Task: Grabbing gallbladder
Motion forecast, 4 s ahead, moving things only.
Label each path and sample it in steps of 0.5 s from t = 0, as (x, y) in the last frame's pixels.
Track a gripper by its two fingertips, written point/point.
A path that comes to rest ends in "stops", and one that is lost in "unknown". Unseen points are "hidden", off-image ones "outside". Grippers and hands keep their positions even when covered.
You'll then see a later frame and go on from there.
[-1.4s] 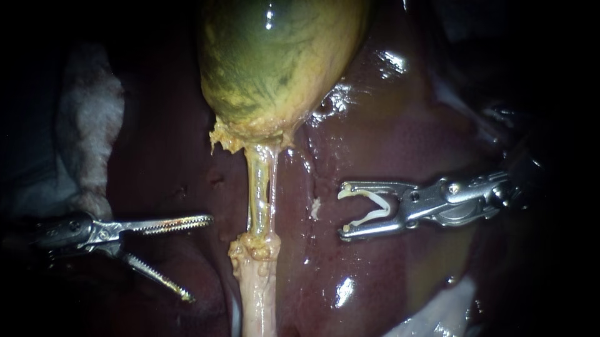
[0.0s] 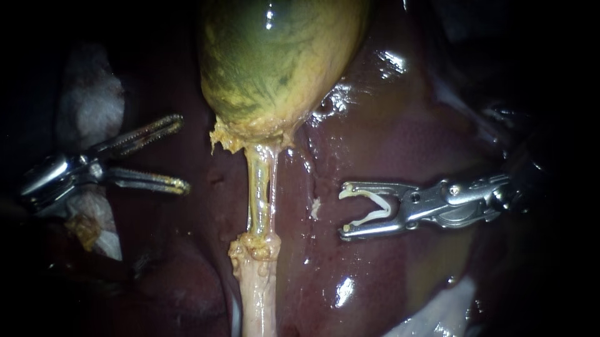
green gallbladder: (277, 64) (277, 64) (277, 64) (277, 64) (273, 63) (267, 60) (264, 58) (262, 57) (260, 56)
left gripper: (182, 120)/(188, 188) (198, 121)/(207, 170) (215, 121)/(226, 151) (224, 128)/(232, 142) (214, 133)/(218, 140) (193, 133)/(196, 140) (182, 131)/(185, 138) (174, 129)/(176, 135) (165, 126)/(167, 133)
right gripper: (341, 186)/(341, 236) (341, 187)/(341, 236) (340, 187)/(340, 236) (340, 187)/(340, 236) (340, 188)/(339, 237) (339, 188)/(338, 238) (330, 189)/(329, 239) (320, 191)/(318, 240) (309, 192)/(307, 241)

